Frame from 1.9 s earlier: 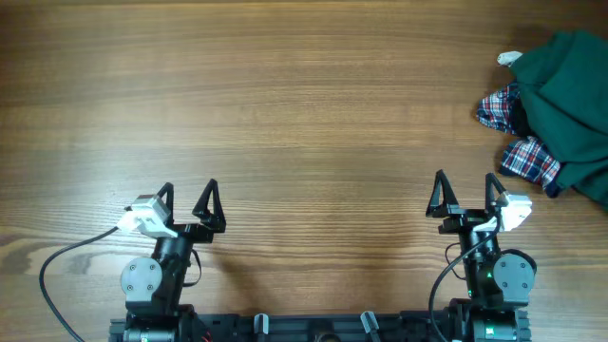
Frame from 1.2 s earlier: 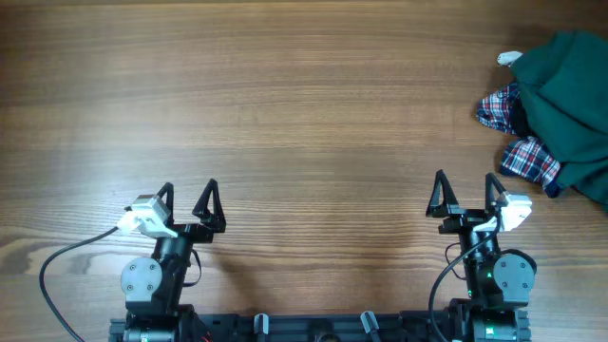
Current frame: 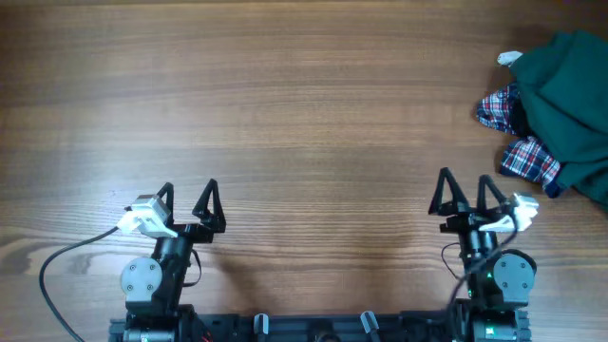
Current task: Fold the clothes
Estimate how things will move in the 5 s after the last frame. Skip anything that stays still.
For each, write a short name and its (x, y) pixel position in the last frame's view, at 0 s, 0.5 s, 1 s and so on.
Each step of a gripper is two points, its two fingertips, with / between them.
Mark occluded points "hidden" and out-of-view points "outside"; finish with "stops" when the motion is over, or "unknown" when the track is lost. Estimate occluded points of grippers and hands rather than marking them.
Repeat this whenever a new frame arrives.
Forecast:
green garment: (570, 109) (570, 109) (570, 109) (570, 109) (570, 109) (570, 109) (570, 109) (570, 109) (568, 108) (545, 128) (480, 135)
robot's right gripper: (446, 170)/(480, 177) (438, 172)/(455, 176) (436, 175)/(467, 166) (468, 75)/(519, 90) (533, 27)/(581, 50) (536, 62)/(582, 81) (550, 75)/(592, 96) (567, 92)/(570, 94) (580, 73)/(580, 73) (533, 13)/(533, 13) (395, 38)/(395, 38)

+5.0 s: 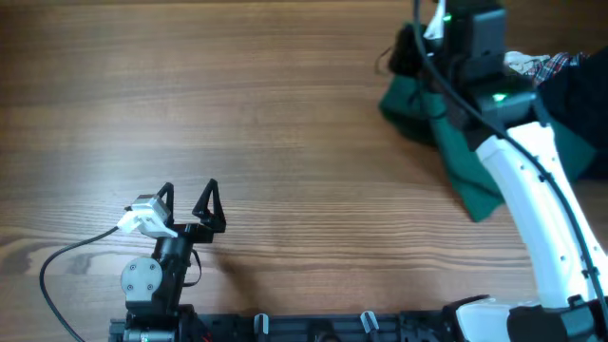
green garment: (480, 135) (410, 152) (391, 150) (385, 151) (378, 153) stops
robot's left gripper: (171, 185)/(212, 181) (171, 185)/(212, 181) (171, 185)/(212, 181) (201, 185)/(239, 195) (243, 168)/(268, 170) (241, 146)/(268, 145) (241, 141)/(268, 136) (259, 149)/(285, 145) stops
robot's right gripper: (395, 38)/(395, 38) (317, 74)/(317, 75) (275, 106)/(275, 106) (274, 107)/(308, 109) (386, 114)/(434, 132) (438, 149)/(482, 178) (440, 164)/(482, 194) (441, 164)/(484, 195) (450, 195)/(492, 231) (409, 218)/(441, 253) (405, 212)/(438, 239)

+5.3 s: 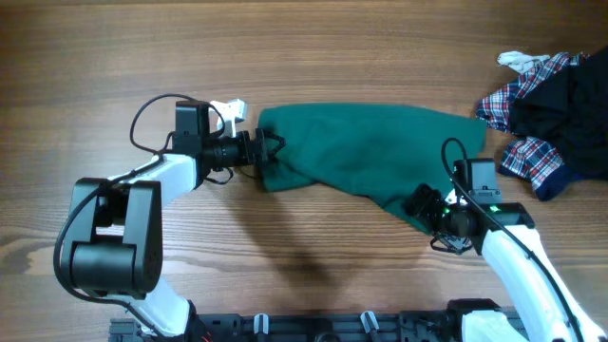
robot's left gripper: (257, 147)/(284, 143) (257, 147)/(284, 143) (257, 147)/(284, 143) (258, 147)/(283, 143) (258, 154)/(282, 146) (260, 158)/(281, 143) (273, 149)/(279, 145) (275, 136)/(275, 135) (263, 136)/(276, 132) (246, 156)/(269, 149) (250, 141)/(273, 135)
robot's right gripper: (405, 205)/(437, 231) (405, 199)/(436, 224) (401, 204)/(427, 224) (412, 219)/(413, 219) (412, 219)/(413, 220) (412, 219)/(413, 220) (412, 220)/(413, 220) (414, 222)/(414, 222) (419, 207)/(419, 208) stops

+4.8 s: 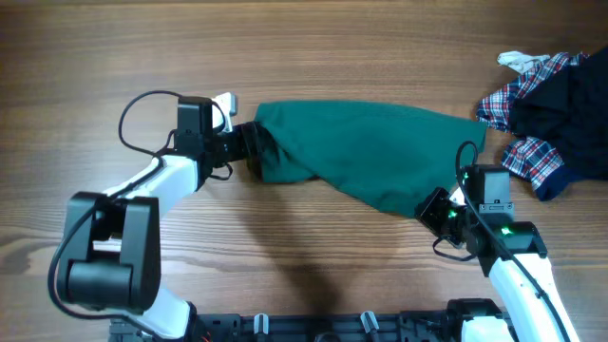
green garment: (374, 150) (374, 150) (374, 150) (373, 147) (366, 142) (347, 144) (340, 155) (348, 171) (352, 189) (351, 203) (346, 208)
robot's left gripper: (247, 141)/(269, 135) (256, 133)/(278, 129) (266, 131)/(285, 127) (278, 130)/(278, 129) (273, 104)/(273, 104) (245, 116)/(245, 116) (221, 128)/(221, 128) (207, 151)/(207, 151) (176, 171)/(176, 171) (137, 200)/(137, 200) (125, 218)/(125, 218)
robot's right gripper: (419, 208)/(419, 209) (418, 211)/(419, 211) (418, 212)/(419, 212) (418, 212)/(419, 212) (428, 177)/(428, 177) (448, 178)/(448, 178) (475, 153)/(475, 153) (504, 128)/(504, 128) (544, 138)/(545, 139) (591, 142)/(592, 142) (606, 142)/(606, 142)

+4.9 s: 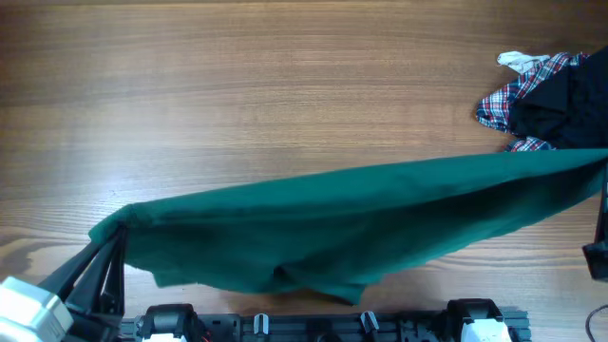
green garment: (349, 225) (337, 141) (271, 144) (271, 148) (271, 148) (271, 148) (271, 143) (278, 127) stops
robot's left gripper: (124, 222)/(124, 222) (163, 69)/(163, 69) (178, 25)/(180, 25) (174, 67)/(204, 66) (170, 97)/(205, 94) (170, 97)/(206, 94) (170, 97)/(206, 93) (170, 98)/(205, 95) (178, 109)/(212, 105) (158, 158)/(194, 146) (205, 181)/(205, 181)
robot's right gripper: outside (533, 40)/(534, 40) outside (379, 55)/(395, 63) (338, 90)/(358, 101) (338, 83)/(354, 92) (337, 82)/(338, 83) (390, 31)/(391, 31) (424, 31)/(434, 39) (415, 73)/(448, 89) (335, 138)/(335, 138)

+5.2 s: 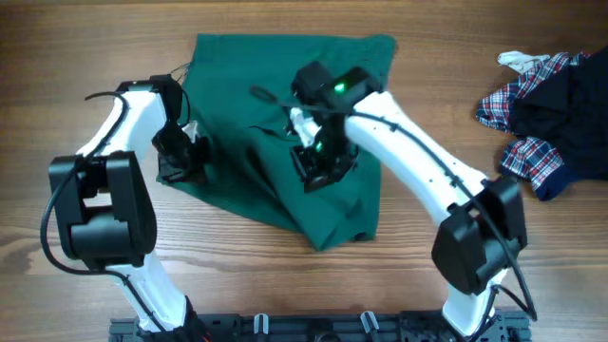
green garment: (282, 128) (282, 128) (283, 128) (284, 128) (284, 128) (286, 127) (297, 119) (297, 119) (299, 123) (301, 128) (303, 133)
robot's left gripper: (207, 184)/(207, 184) (205, 185)/(205, 185) (205, 189)/(205, 189) (205, 189)/(205, 189) (205, 184)/(206, 184) (205, 185)/(206, 184) (205, 189)/(205, 189) (191, 190)/(225, 175) (201, 190)/(219, 182) (209, 187)/(210, 187) (205, 213)/(205, 213)
robot's right gripper: (307, 190)/(307, 190) (292, 212)/(292, 212) (326, 228)/(326, 228) (356, 125)/(356, 125) (336, 191)/(336, 191) (339, 195)/(341, 194) (377, 161)/(381, 162) (381, 175)/(426, 184) (379, 183)/(418, 191) (407, 214)/(407, 214) (422, 217)/(422, 217)

